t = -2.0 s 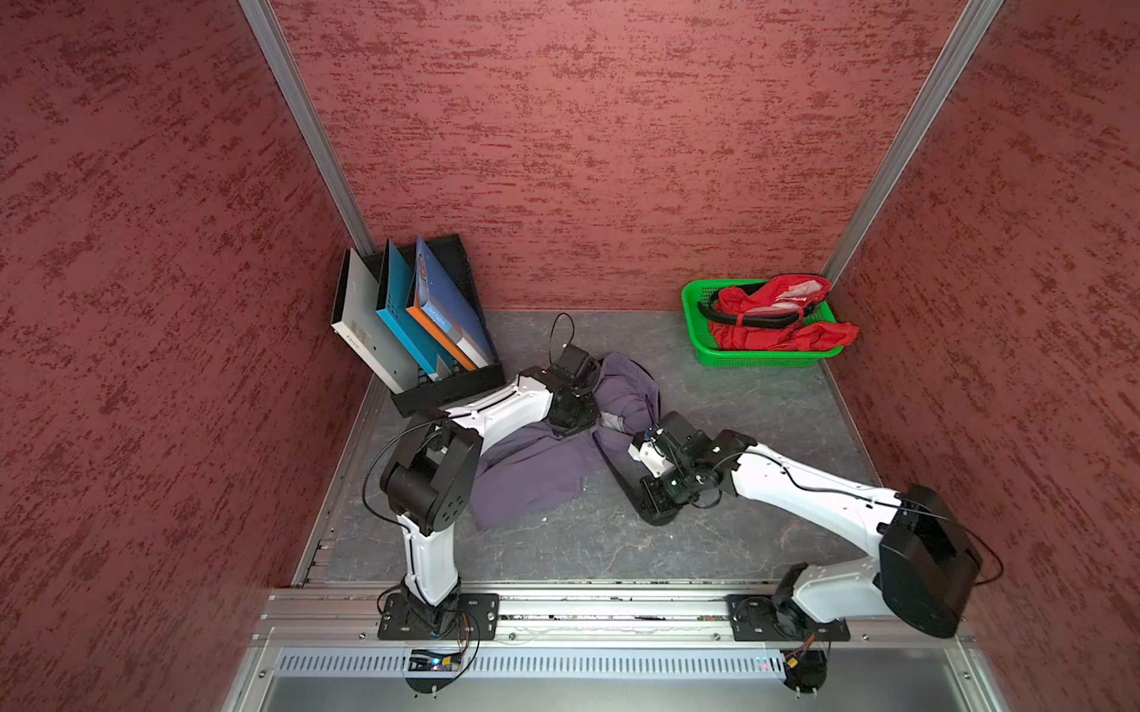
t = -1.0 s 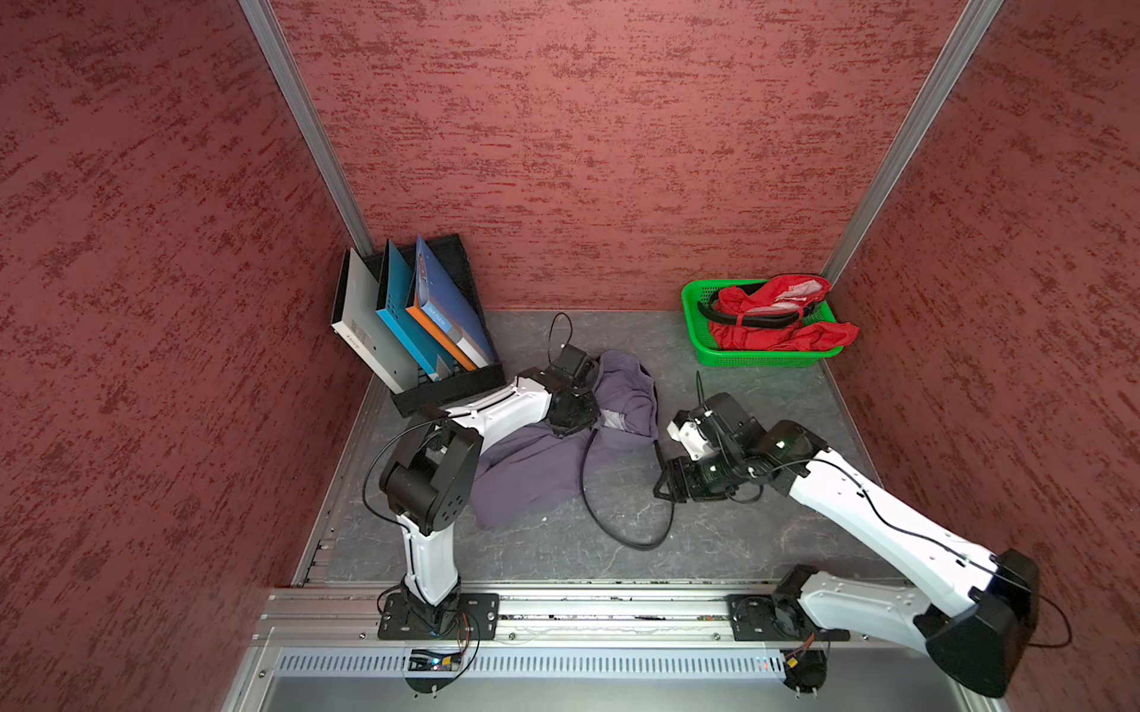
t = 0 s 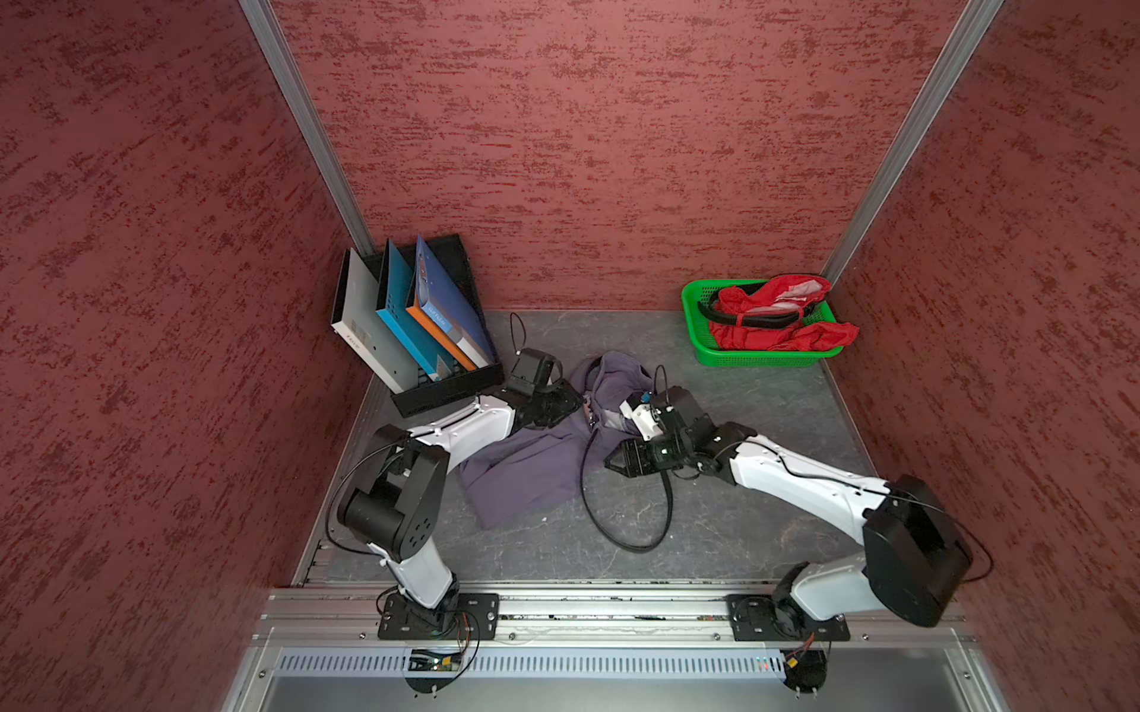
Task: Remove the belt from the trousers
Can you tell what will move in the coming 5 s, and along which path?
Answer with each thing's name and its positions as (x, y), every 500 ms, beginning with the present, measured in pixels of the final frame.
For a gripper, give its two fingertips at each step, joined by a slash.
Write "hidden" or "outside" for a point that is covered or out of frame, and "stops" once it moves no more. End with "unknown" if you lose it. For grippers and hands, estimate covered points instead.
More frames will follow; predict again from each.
robot's left gripper: (571, 410)/(584, 400) (576, 409)/(588, 401) (577, 412)/(588, 404) (578, 415)/(589, 407) (578, 417)/(589, 409) (582, 419)/(592, 411) (589, 412)/(598, 405) (589, 420)/(598, 412) (600, 404)/(607, 397) stops
robot's right gripper: (605, 464)/(624, 460) (594, 401)/(602, 400) (594, 404)/(601, 402) (595, 410)/(602, 408) (596, 403)/(603, 401) (596, 407)/(597, 407) (611, 406)/(612, 406) (611, 395)/(612, 395) stops

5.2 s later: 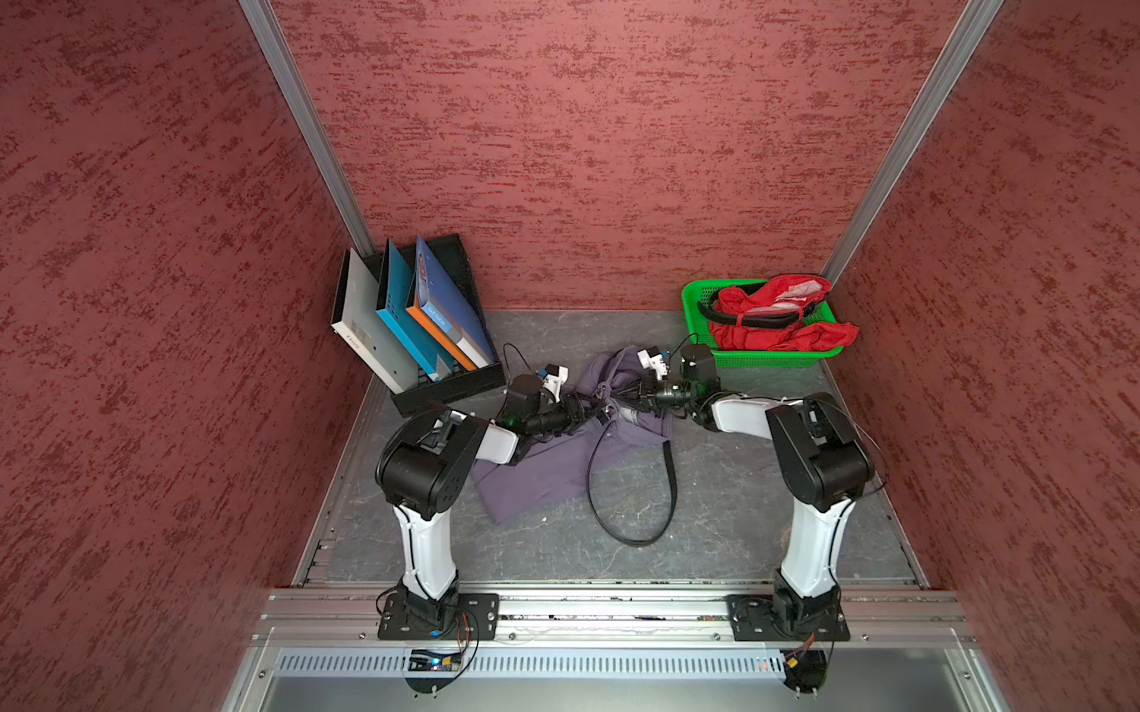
black belt: (627, 465) (628, 466) (622, 450) (600, 393) (596, 392) (607, 425) (607, 427) (605, 430) (603, 433) (602, 434) (604, 400)
robot's left gripper: (596, 411)/(604, 404) (602, 411)/(607, 405) (585, 390)/(593, 383) (512, 313)/(526, 305) (285, 197)/(287, 196) (447, 290)/(460, 277) (586, 360)/(609, 321) (623, 397)/(641, 362) (615, 389)/(622, 365) (617, 389)/(622, 370) (618, 379)/(618, 378)
robot's right gripper: (613, 392)/(613, 392) (614, 397)/(614, 397) (626, 389)/(626, 389) (659, 371)/(660, 371) (682, 391)/(683, 391) (684, 392)/(685, 392) (673, 398)/(674, 398) (673, 409)/(674, 409) stops

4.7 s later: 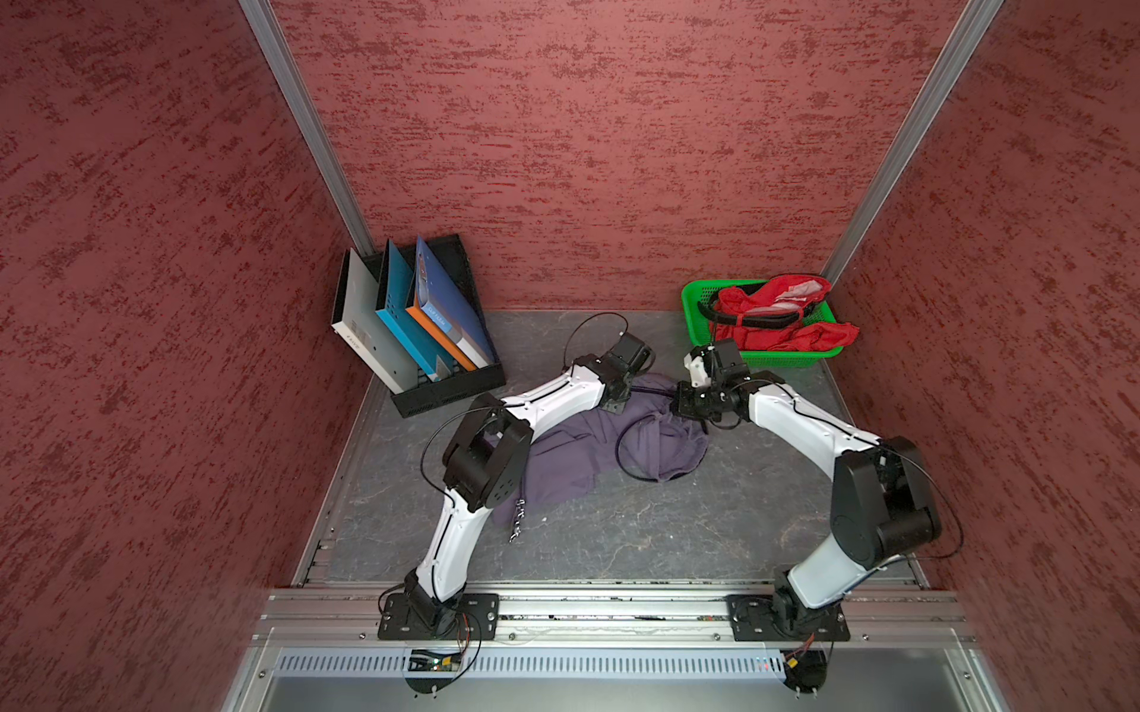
black belt: (602, 434) (606, 383) (561, 300) (432, 217) (509, 249) (614, 349) (612, 430) (615, 438) (610, 417) (602, 411) (602, 411)
purple trousers: (590, 441) (581, 439) (577, 434) (576, 430) stops
robot's left gripper: (615, 394)/(618, 384) (616, 349)/(617, 348) (507, 199)/(507, 198) (386, 113)/(387, 111) (548, 132)/(549, 131) (597, 271)/(597, 270) (535, 386)/(540, 374) (600, 370)/(618, 352) (532, 356)/(569, 344) (449, 410)/(492, 405) (442, 405)/(483, 401)
robot's right gripper: (671, 407)/(671, 407) (672, 408)/(673, 408) (675, 384)/(675, 384) (665, 407)/(666, 407) (636, 356)/(661, 365) (658, 345)/(692, 354) (652, 373)/(682, 379) (652, 381)/(685, 383) (702, 363)/(747, 370) (702, 400)/(745, 394) (719, 400)/(763, 399)

